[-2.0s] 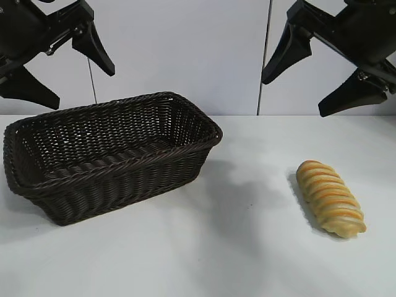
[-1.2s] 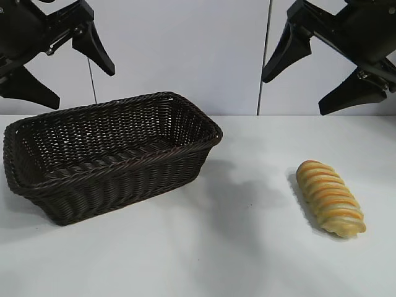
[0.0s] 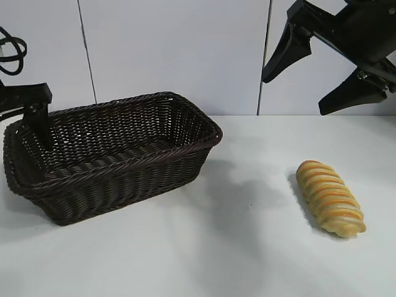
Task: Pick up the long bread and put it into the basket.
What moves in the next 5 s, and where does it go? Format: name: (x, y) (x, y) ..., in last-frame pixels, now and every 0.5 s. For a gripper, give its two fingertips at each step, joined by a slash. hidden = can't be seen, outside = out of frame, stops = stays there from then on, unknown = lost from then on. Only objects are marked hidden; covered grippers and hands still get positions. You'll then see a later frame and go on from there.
dark wicker basket: (113, 157) (113, 157) (118, 150) (162, 144) (181, 154) (182, 164) stops
left gripper: (0, 162)/(50, 150) (2, 184)/(50, 171) (20, 160)/(41, 155) (70, 144)/(85, 140) (91, 153)/(105, 149) (75, 132)/(116, 123) outside outside outside outside outside

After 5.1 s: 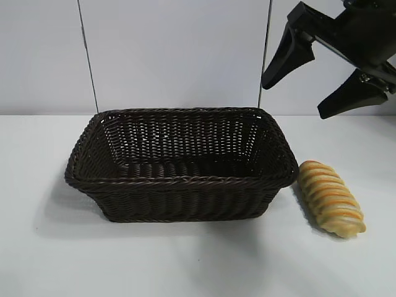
long striped bread: (330, 199) (330, 199) (330, 199) (330, 199) (330, 199) (330, 199) (330, 199) (331, 199) (333, 200) (339, 144) (278, 97)
right gripper: (264, 88)/(321, 118) (264, 88)/(321, 118) (264, 89)/(321, 118) (269, 78)/(326, 107) (331, 105)/(385, 123) (335, 140)/(393, 150) (316, 166)/(379, 173) (311, 179)/(359, 183) (322, 191)/(342, 188) (331, 136)/(348, 132) (270, 91)/(286, 85)

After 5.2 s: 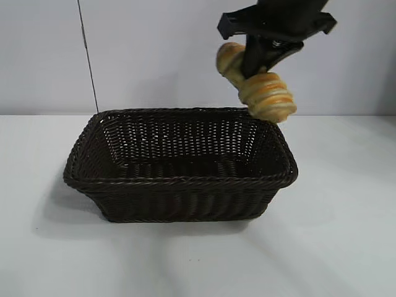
long striped bread: (256, 83) (212, 125) (200, 150) (189, 169) (186, 173) stops
right gripper: (247, 78)/(264, 71) (206, 124)/(219, 116) (192, 150)/(205, 142) (180, 113)/(215, 95) (256, 80)/(288, 67) (355, 48)/(378, 45) outside outside outside outside outside

